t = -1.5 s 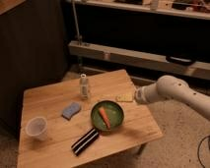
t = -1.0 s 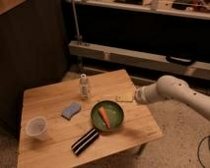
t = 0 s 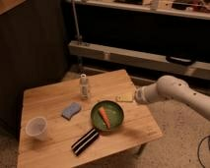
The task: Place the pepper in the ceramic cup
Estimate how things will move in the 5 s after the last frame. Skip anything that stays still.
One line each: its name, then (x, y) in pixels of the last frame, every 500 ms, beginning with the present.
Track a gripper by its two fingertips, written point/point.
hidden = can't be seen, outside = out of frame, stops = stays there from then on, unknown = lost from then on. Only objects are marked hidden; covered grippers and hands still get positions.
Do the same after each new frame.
robot's right gripper: (117, 99)/(134, 101) (117, 99)/(134, 101) (109, 96)/(128, 89) (101, 99)/(118, 90) (95, 108)/(113, 99) (87, 113)/(105, 104) (93, 108)/(112, 101) (93, 110)/(112, 103) (92, 111)/(111, 104) (94, 111)/(108, 106) (94, 112)/(108, 107)

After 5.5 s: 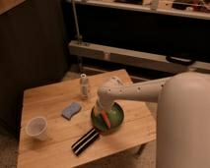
orange pepper: (105, 117) (105, 117) (105, 116) (105, 116) (105, 104) (101, 91) (79, 91) (58, 96) (44, 104) (39, 108) (36, 110)
robot's right gripper: (93, 113)/(106, 108) (92, 114)/(105, 108) (94, 114)/(104, 110) (98, 112)/(101, 111) (104, 99)/(107, 98) (98, 84)/(102, 83) (74, 84)/(77, 82) (51, 90)/(54, 87) (39, 99)/(42, 96) (31, 103)/(34, 100) (29, 105)/(32, 102)

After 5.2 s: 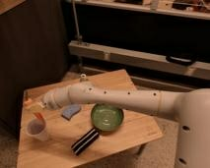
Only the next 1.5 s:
orange pepper: (35, 111) (34, 114) (33, 116) (33, 117)
robot's right gripper: (28, 106)/(31, 103) (26, 109)/(29, 105) (21, 114)/(30, 105) (18, 120)/(36, 101)

